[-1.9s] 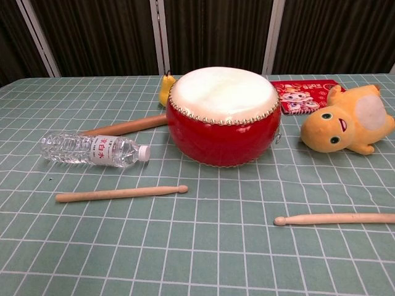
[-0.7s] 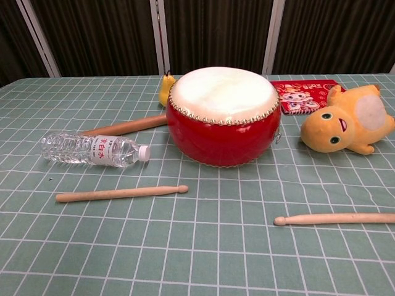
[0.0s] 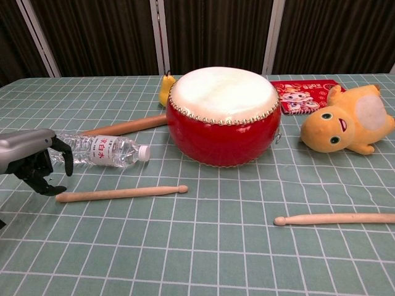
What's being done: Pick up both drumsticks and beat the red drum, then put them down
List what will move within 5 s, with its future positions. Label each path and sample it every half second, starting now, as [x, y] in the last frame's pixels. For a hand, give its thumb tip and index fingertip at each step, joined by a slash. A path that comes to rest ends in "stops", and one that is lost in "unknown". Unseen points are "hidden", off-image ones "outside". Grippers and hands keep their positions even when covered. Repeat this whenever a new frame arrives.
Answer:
wooden drumstick: [122, 194] [122, 194] [120, 193] [107, 163] [55, 98] [40, 94] [39, 98] [38, 100] [38, 101] [39, 104] [55, 87]
wooden drumstick: [348, 218] [348, 218] [348, 218] [348, 218] [348, 218] [348, 218] [348, 218] [348, 219] [348, 218] [346, 204] [361, 138]
left robot hand: [65, 188]/[69, 175] [90, 199]/[93, 186] [99, 205]/[97, 193] [82, 170]/[81, 158] [17, 113]/[14, 97] [1, 110]/[1, 94] [1, 113]/[1, 97] [2, 115]/[1, 99] [2, 117]/[1, 101] [3, 119]/[2, 103] [18, 100]/[17, 85]
right robot hand: outside outside outside outside outside outside outside [393, 226]/[391, 209] [389, 226]/[387, 213] [389, 212]/[385, 200] [391, 196]/[388, 183]

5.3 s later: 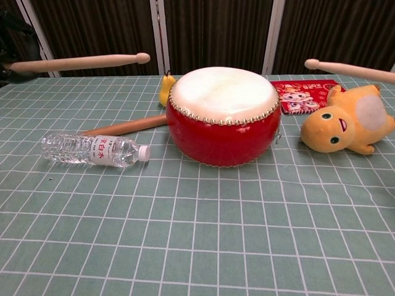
wooden drumstick: [75, 64] [124, 30] [180, 7] [156, 69] [168, 20] hidden hidden hidden [184, 0] [152, 81] [150, 69]
wooden drumstick: [384, 76] [367, 54] [372, 54] [382, 60] [372, 50] [338, 16] [307, 78] [321, 84] [347, 71] [370, 76] [359, 47]
left robot hand: [38, 75]/[35, 60] [99, 41]/[97, 25] [154, 20]/[153, 6] [133, 79]/[134, 67] [140, 27]/[140, 16] outside outside outside [160, 6]/[160, 0] [128, 90]/[131, 76] [127, 73]/[131, 59]
right robot hand: outside outside outside outside outside [367, 27]/[367, 14] [344, 88]/[342, 76] outside outside outside outside

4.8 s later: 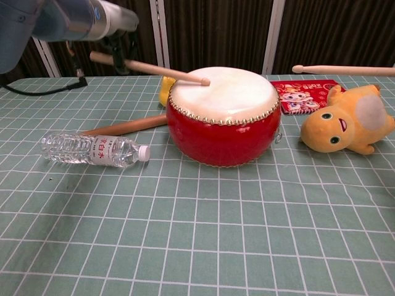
wooden drumstick: [150, 69] hidden hidden hidden hidden [125, 99] [139, 152] [151, 175] [147, 182] stops
wooden drumstick: [368, 72] [346, 9] [307, 61] [325, 75] [359, 80] [390, 133] [391, 176] [389, 199] [387, 217] [384, 215] [384, 215]
left robot hand: [127, 73]/[131, 59] outside outside outside [112, 34]/[112, 27] [98, 110]/[96, 95] [114, 160]/[112, 146] [125, 177]/[126, 164] [115, 170]/[121, 158] [88, 155]/[100, 130] [13, 128]/[33, 81]
right robot hand: outside [385, 29]/[386, 15] [343, 70]/[344, 57] [361, 82]/[359, 69] [383, 66]/[381, 51] outside outside outside outside outside outside

